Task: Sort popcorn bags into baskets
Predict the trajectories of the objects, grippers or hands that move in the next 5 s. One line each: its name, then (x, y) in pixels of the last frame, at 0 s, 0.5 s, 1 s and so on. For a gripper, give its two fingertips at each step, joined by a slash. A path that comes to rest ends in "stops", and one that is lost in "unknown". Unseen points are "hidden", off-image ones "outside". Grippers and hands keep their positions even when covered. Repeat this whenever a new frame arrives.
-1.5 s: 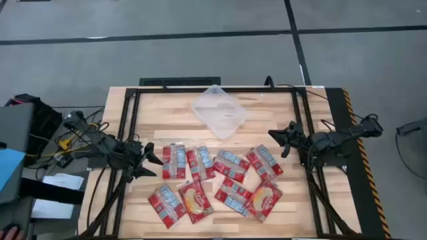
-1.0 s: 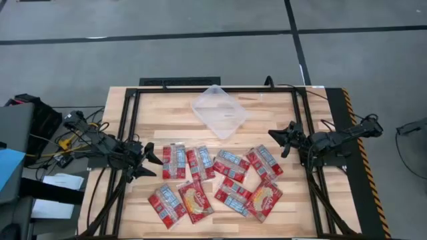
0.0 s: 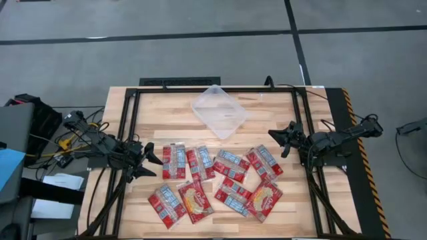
red popcorn bag: (174, 161) (174, 161) (174, 161) (174, 161) (174, 161) (174, 161) (174, 161) (174, 161) (174, 161) (180, 163) (187, 164)
red popcorn bag: (200, 163) (200, 163) (200, 163) (200, 163) (200, 163) (200, 163) (200, 163) (200, 163) (200, 163) (204, 164) (209, 165)
robot's left gripper: (162, 164)/(155, 175) (164, 148)/(161, 157) (164, 143)/(162, 149) (162, 134)/(160, 136) (155, 126)/(151, 127) (145, 113)/(139, 115) (153, 119)/(154, 125) (144, 143)/(155, 148) (161, 157)/(170, 159) (165, 160)/(174, 161) (173, 163)/(178, 163)
robot's right gripper: (268, 132)/(268, 131) (268, 132)/(268, 131) (268, 132)/(268, 131) (268, 132)/(268, 131) (268, 132)/(268, 131) (269, 128)/(269, 127) (271, 122)/(271, 122) stops

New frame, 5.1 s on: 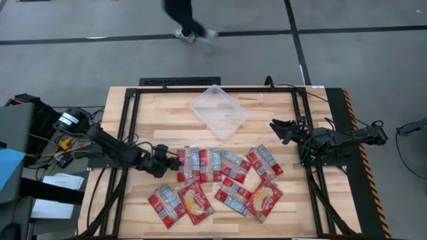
robot's left gripper: (175, 163)/(177, 163) (181, 157)/(181, 157) (181, 147)/(181, 147) (175, 152)/(183, 154) (176, 156)/(182, 157) stops
robot's right gripper: (270, 123)/(272, 120) (270, 123)/(272, 120) (269, 125)/(271, 121) (255, 134)/(258, 128) (218, 147)/(219, 147) (199, 153)/(199, 153) (197, 162)/(197, 162) (199, 163)/(199, 162) (197, 160)/(197, 159) (197, 157)/(197, 157) (197, 163)/(197, 162)

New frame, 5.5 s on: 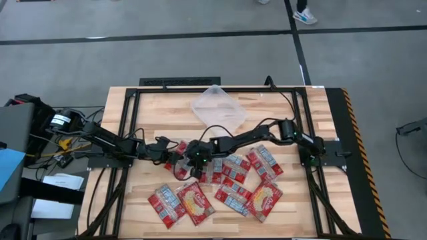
red popcorn bag: (181, 160) (189, 155) (197, 145) (209, 124) (220, 108) (223, 115) (224, 119) (225, 122) stops
red popcorn bag: (211, 166) (211, 166) (211, 166) (211, 166) (211, 166) (211, 166) (211, 166) (211, 166) (211, 166) (211, 166) (201, 167)
robot's left gripper: (178, 157)/(183, 158) (183, 155)/(183, 155) (195, 149)/(195, 149) (201, 113)/(201, 113) (220, 104)/(220, 104) (221, 108)/(221, 108) (221, 109)/(223, 111) (221, 106)/(223, 108) (199, 121)/(199, 125) (187, 147)/(189, 150) (181, 154)/(185, 156)
robot's right gripper: (191, 163)/(191, 163) (201, 143)/(201, 142) (230, 114)/(231, 112) (259, 103)/(259, 103) (266, 108)/(266, 107) (266, 109)/(266, 108) (266, 108)/(267, 107) (268, 110)/(269, 109) (248, 147)/(250, 145) (224, 162)/(225, 160) (212, 176)/(213, 173)

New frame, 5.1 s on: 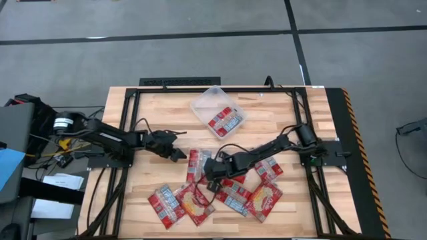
red popcorn bag: (199, 167) (195, 163) (197, 163) (194, 161) (191, 159) (191, 158) (187, 156) (190, 151) (197, 130) (205, 105) (210, 98)
robot's left gripper: (182, 155)/(187, 157) (186, 156)/(191, 158) (181, 158)/(186, 160) (180, 157)/(185, 159) (180, 158)/(186, 159) (181, 157)/(186, 159) (181, 157)/(186, 159) (186, 154)/(187, 154) (195, 135)/(195, 135) (204, 100)/(204, 101) (208, 99)/(208, 100)
robot's right gripper: (210, 175)/(211, 173) (201, 164)/(202, 162) (204, 167)/(204, 166) (200, 170)/(200, 168) (192, 161)/(193, 160) (201, 161)/(202, 160) (193, 165)/(194, 164) (203, 153)/(203, 152) (223, 126)/(223, 126) (230, 129)/(231, 128) (234, 131)/(234, 129)

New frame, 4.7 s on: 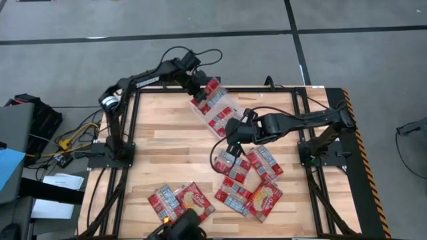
red popcorn bag: (209, 96) (211, 100) (211, 102) (212, 105) stops
red popcorn bag: (232, 166) (232, 166) (232, 166) (232, 166) (232, 166) (226, 165) (198, 161) (193, 159) (193, 159) (190, 153) (187, 155)
robot's left gripper: (207, 97)/(207, 97) (208, 99)/(208, 100) (205, 92)/(209, 96) (199, 87)/(201, 91) (187, 137)/(189, 141) (182, 153)/(185, 154) (183, 149)/(186, 151) (180, 147)/(185, 150) (183, 153)/(188, 156) (182, 155)/(186, 159) (184, 156)/(184, 157)
robot's right gripper: (232, 131)/(232, 130) (234, 129)/(235, 128) (234, 128)/(235, 127) (250, 156)/(250, 156) (245, 169)/(246, 169) (232, 173)/(232, 173) (202, 161)/(202, 160) (204, 166)/(205, 165) (203, 173)/(203, 173) (199, 157)/(199, 156) (202, 147)/(203, 146)

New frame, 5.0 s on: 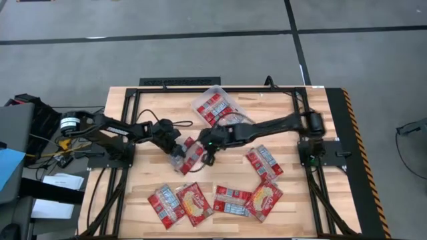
red popcorn bag: (187, 155) (197, 128) (214, 111) (220, 111) (220, 114) stops
red popcorn bag: (264, 163) (264, 163) (264, 163) (264, 163) (264, 163) (264, 163) (264, 163) (259, 163) (253, 163) (253, 163) (223, 165)
robot's left gripper: (184, 156)/(184, 157) (196, 126)/(196, 126) (215, 106)/(215, 106) (221, 113)/(221, 113) (222, 112)/(224, 115) (218, 103)/(221, 107) (200, 126)/(200, 127) (188, 143)/(189, 144) (182, 150)/(186, 151) (185, 152)/(189, 153) (192, 158)/(196, 158)
robot's right gripper: (202, 147)/(203, 146) (231, 123)/(232, 122) (239, 130)/(239, 130) (244, 134)/(245, 133) (246, 132)/(247, 131) (247, 128)/(248, 127) (259, 152)/(259, 152) (261, 167)/(262, 167) (233, 155)/(233, 155) (255, 165)/(255, 165) (223, 172)/(223, 172)

